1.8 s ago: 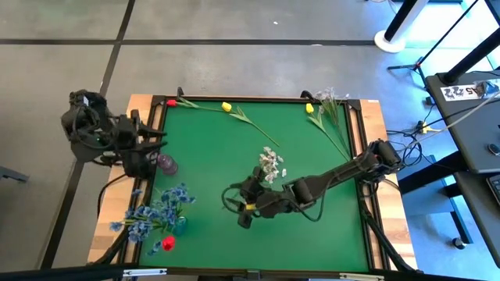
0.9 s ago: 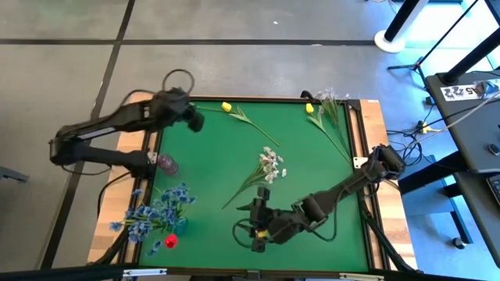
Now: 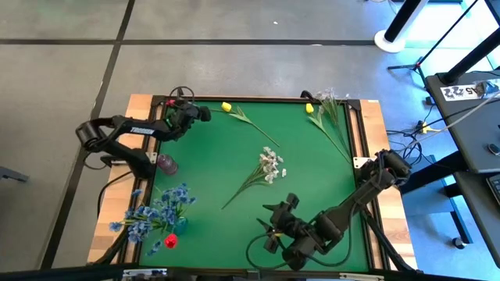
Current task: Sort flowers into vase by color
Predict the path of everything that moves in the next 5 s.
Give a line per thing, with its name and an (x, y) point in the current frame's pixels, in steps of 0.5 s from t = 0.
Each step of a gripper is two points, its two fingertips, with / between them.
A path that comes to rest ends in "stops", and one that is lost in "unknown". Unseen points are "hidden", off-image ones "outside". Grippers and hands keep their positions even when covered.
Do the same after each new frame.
robot's left gripper: (193, 107)/(198, 107) (193, 105)/(198, 103) (192, 107)/(197, 105) (194, 113)/(199, 111) (193, 115)/(196, 113) (204, 124)/(204, 124) (196, 109)/(196, 109) (192, 105)/(198, 102) (196, 112)/(199, 111) (206, 125)/(206, 125) (215, 135)/(216, 135)
robot's right gripper: (257, 219)/(263, 207) (257, 219)/(263, 208) (266, 209)/(272, 198) (260, 193)/(262, 182) (251, 182)/(250, 171) (252, 158)/(252, 147) (258, 152)/(259, 141) (261, 159)/(262, 148) (264, 163)/(265, 152) (266, 164)/(267, 153) (270, 162)/(271, 151)

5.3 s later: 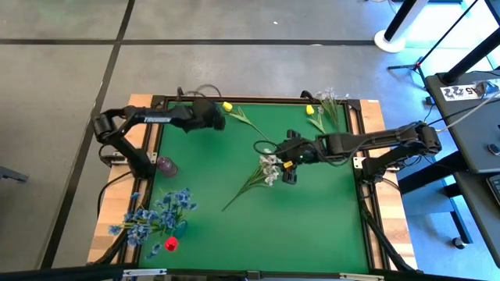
red tulip: (200, 112) (200, 112) (199, 115) (197, 119) (195, 120) (193, 125) (200, 129) (212, 133) (229, 151) (202, 179) (175, 207)
robot's left gripper: (205, 119)/(210, 120) (199, 110)/(206, 108) (198, 123)/(205, 123) (193, 128)/(200, 128) (183, 120)/(189, 117) (184, 125)/(189, 124) (207, 137)/(207, 137) (217, 126)/(217, 126) (233, 150)/(233, 150) (213, 186)/(213, 186) (167, 216)/(167, 216)
robot's right gripper: (272, 165)/(274, 154) (274, 167)/(276, 156) (274, 168)/(276, 157) (272, 167)/(274, 156) (271, 164)/(273, 153) (270, 166)/(272, 156) (270, 169)/(272, 158) (268, 168)/(269, 157) (256, 187)/(254, 175) (239, 192)/(238, 179) (240, 199)/(240, 186)

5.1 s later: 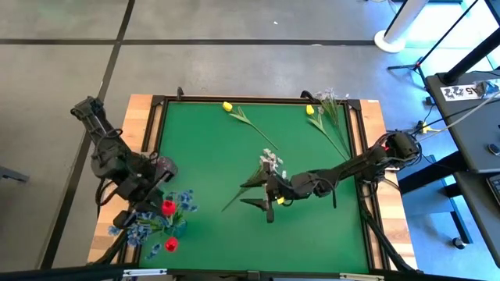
white flower bunch: (259, 176) (259, 176) (259, 176) (259, 176) (254, 176) (249, 177) (247, 177) (246, 172) (230, 148) (194, 126) (167, 128)
robot's left gripper: (166, 218)/(166, 218) (168, 226)/(168, 226) (164, 210)/(159, 214) (176, 163)/(174, 170) (227, 141)/(228, 149) (238, 157)/(239, 165) (245, 170)/(247, 177) (244, 172)/(246, 178) (238, 148)/(238, 148) (190, 128)/(190, 128) (160, 130)/(160, 130)
robot's right gripper: (240, 199)/(240, 186) (240, 198)/(240, 185) (241, 201)/(240, 188) (252, 187)/(254, 176) (273, 183)/(275, 173) (253, 181)/(256, 171) (265, 182)/(269, 172) (267, 182)/(270, 172) (270, 193)/(274, 182) (271, 199)/(276, 188) (272, 206)/(276, 195)

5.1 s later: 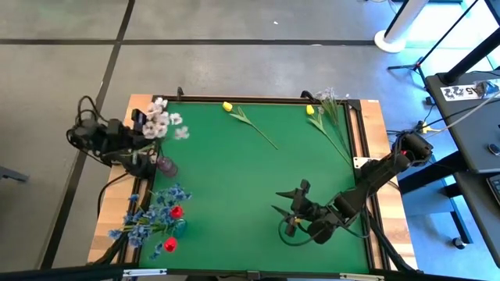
white flower bunch: (161, 129) (174, 134) (174, 133) (166, 146) (186, 148) (207, 156) (223, 166) (237, 175) (231, 180) (227, 185) (230, 190)
robot's left gripper: (162, 134)/(162, 134) (173, 139)/(173, 140) (174, 140)/(174, 140) (165, 153)/(165, 154) (194, 155)/(194, 156) (209, 162)/(209, 163) (226, 173)/(225, 174) (240, 180)/(240, 181) (245, 182)/(243, 187) stops
robot's right gripper: (271, 205)/(276, 194) (268, 204)/(273, 193) (267, 205)/(271, 194) (257, 189)/(262, 178) (237, 198)/(239, 185) (237, 197)/(239, 184) (237, 196)/(239, 182) (233, 188)/(234, 179) (236, 187)/(236, 186) (245, 190)/(246, 189) (247, 190)/(247, 189)

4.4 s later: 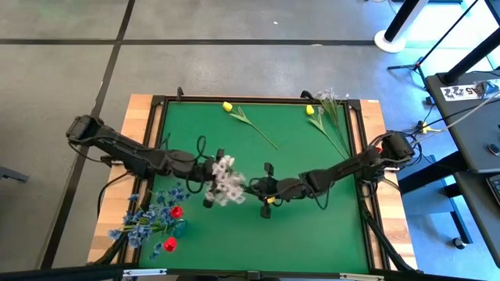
white flower bunch: (227, 183) (230, 189) (233, 194) (233, 191) (233, 188) (235, 182) (217, 165) (182, 138) (153, 112) (158, 117) (159, 124)
robot's left gripper: (242, 178)/(241, 187) (242, 179)/(241, 188) (243, 181)/(240, 190) (243, 182)/(240, 192) (250, 181)/(247, 191) (250, 177)/(248, 186) (245, 178)/(245, 179) (189, 147)/(189, 147) (168, 122)/(169, 122) (168, 127)/(169, 128) (167, 137)/(167, 137)
robot's right gripper: (244, 191)/(244, 190) (246, 188)/(246, 187) (249, 190)/(249, 189) (248, 187)/(248, 186) (246, 187)/(246, 187) (246, 187)/(246, 186) (245, 193)/(246, 184) (246, 203)/(247, 187) (244, 197)/(246, 182) (244, 197)/(247, 182) (242, 187)/(246, 174)

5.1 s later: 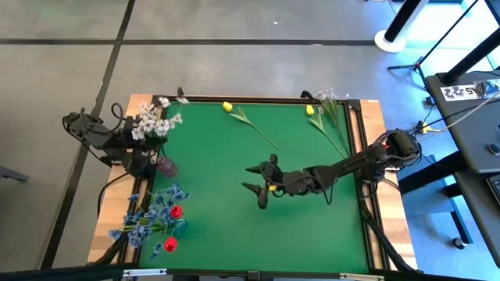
white flower bunch: (159, 126) (172, 143) (162, 120) (160, 117) (166, 124) (172, 130) (179, 136) (186, 147) (189, 143) (181, 146) (175, 150)
purple glass vase: (167, 166) (167, 166) (167, 166) (167, 166) (169, 168) (175, 171) (190, 175) (195, 173) stops
robot's left gripper: (167, 140)/(167, 140) (171, 165)/(171, 166) (164, 137)/(164, 137) (165, 130)/(165, 130) (171, 139)/(171, 140) (175, 141)/(175, 142) (187, 147)/(187, 148) (195, 155)/(195, 156) (191, 146)/(192, 152) (180, 158)/(180, 166) (160, 137)/(161, 144)
robot's right gripper: (241, 183)/(246, 170) (241, 179)/(246, 167) (241, 179)/(246, 167) (241, 179)/(246, 167) (241, 179)/(246, 167) (241, 180)/(246, 167) (241, 181)/(246, 168) (242, 177)/(247, 164) (249, 149)/(256, 139) (261, 142)/(268, 136) (271, 136)/(271, 136)

